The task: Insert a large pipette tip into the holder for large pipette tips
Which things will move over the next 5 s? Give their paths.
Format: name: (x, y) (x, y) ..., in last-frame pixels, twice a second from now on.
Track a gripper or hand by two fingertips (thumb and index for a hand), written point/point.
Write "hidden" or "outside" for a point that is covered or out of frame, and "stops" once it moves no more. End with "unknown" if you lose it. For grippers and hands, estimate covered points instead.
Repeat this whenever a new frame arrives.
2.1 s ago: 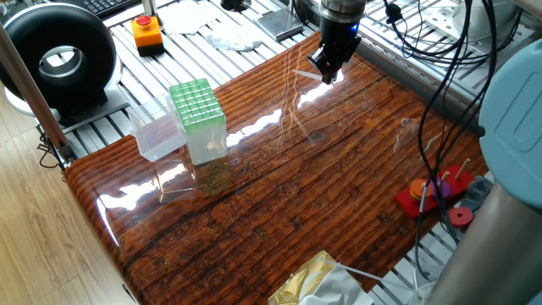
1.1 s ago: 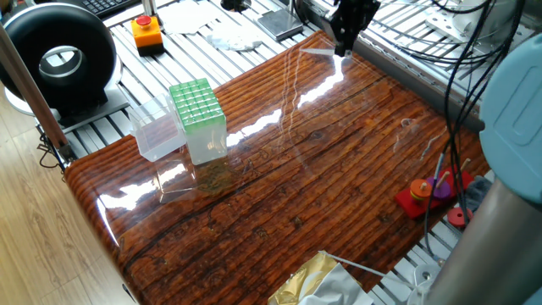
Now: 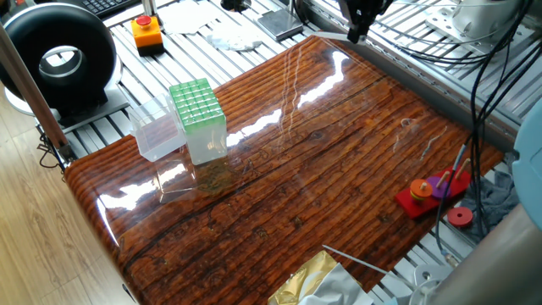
translucent large pipette tip: (340, 36) (338, 36) (340, 33) (342, 26) (335, 24) (322, 25) (296, 29) (268, 35) (258, 42) (263, 43) (256, 42)
gripper: (356, 40)/(357, 39) (354, 40)/(354, 40) (357, 37)/(358, 37) (362, 29)/(362, 29) (356, 28)/(356, 27) (346, 29)/(347, 29) (317, 30)/(317, 30) (287, 39)/(287, 39) (278, 48)/(278, 48) (284, 47)/(284, 46) (274, 45)/(274, 45)

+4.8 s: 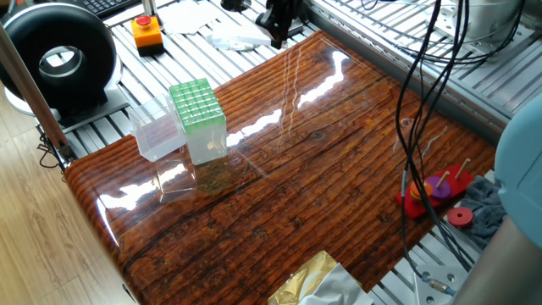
translucent large pipette tip: (261, 42) (249, 42) (243, 42) (228, 36) (219, 37) (210, 43) (207, 50) (229, 67) (239, 89) (241, 94) (240, 94)
gripper: (280, 45)/(281, 45) (268, 46)/(268, 46) (261, 46)/(262, 46) (256, 45)/(257, 45) (229, 34)/(229, 34) (217, 43)/(217, 43) (227, 53)/(227, 53) (244, 62)/(245, 62) (253, 83)/(253, 83) (257, 91)/(257, 91) (257, 91)/(257, 91)

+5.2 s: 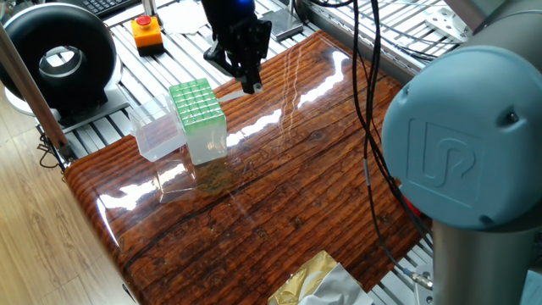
translucent large pipette tip: (240, 94) (237, 95) (233, 94) (229, 91) (227, 85) (229, 77) (235, 69) (234, 64) (225, 60) (216, 56) (209, 55)
gripper: (256, 91)/(256, 90) (252, 92)/(252, 92) (247, 93)/(247, 92) (246, 90)/(246, 90) (243, 82)/(243, 82) (246, 76)/(246, 76) (251, 69)/(251, 68) (251, 63)/(252, 63) (245, 58)/(245, 58) (236, 56)/(237, 56) (227, 57)/(227, 57)

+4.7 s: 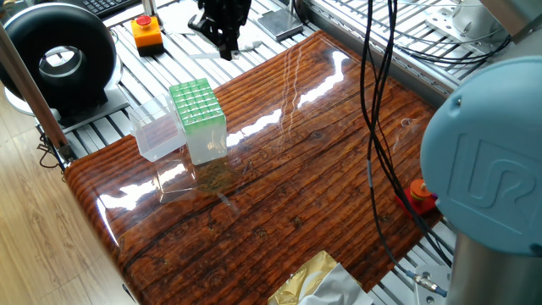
translucent large pipette tip: (214, 55) (205, 54) (199, 55) (200, 55) (196, 34) (192, 32) (199, 49) (213, 64) (223, 81) (224, 89) (226, 91)
gripper: (233, 57)/(234, 57) (224, 57)/(224, 57) (218, 58)/(218, 58) (218, 58)/(218, 58) (217, 37)/(217, 37) (213, 35)/(214, 34) (218, 51)/(218, 51) (229, 64)/(229, 63) (238, 76)/(239, 76) (241, 85)/(241, 85) (241, 86)/(242, 85)

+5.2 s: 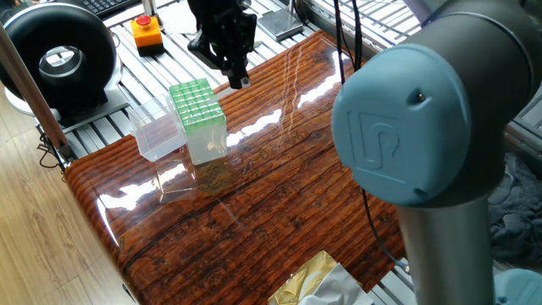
translucent large pipette tip: (228, 91) (240, 95) (245, 98) (245, 98) (243, 95) (242, 93) (244, 89) stops
gripper: (244, 86)/(245, 86) (255, 88)/(256, 88) (261, 92)/(261, 92) (262, 92)/(262, 91) (258, 89)/(258, 89) (256, 85)/(257, 85) (259, 82)/(259, 82) stops

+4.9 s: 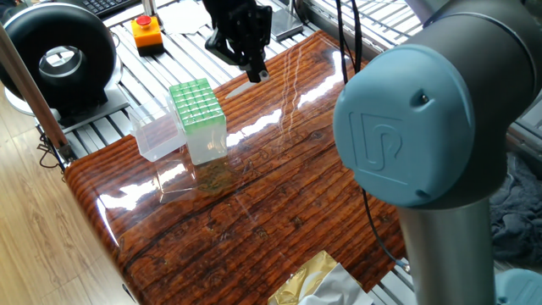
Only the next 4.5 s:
translucent large pipette tip: (246, 86) (245, 87) (242, 87) (240, 87) (240, 87) (240, 86) (245, 85) (255, 86) (256, 92) (255, 97)
clear tip box with green rack: (185, 121) (185, 121) (185, 121) (185, 121) (186, 122) (193, 128) (212, 140) (217, 142) stops
human hand: outside outside outside outside outside (180, 103)/(218, 102) (198, 112)/(235, 107) (199, 75)/(231, 64) outside outside
gripper: (262, 80)/(263, 79) (261, 80)/(261, 80) (258, 82)/(259, 82) (257, 82)/(257, 82) (257, 81)/(258, 81) (257, 80)/(258, 80) (260, 79)/(261, 79) (269, 80)/(269, 80) (270, 88)/(271, 88) (270, 93)/(270, 93)

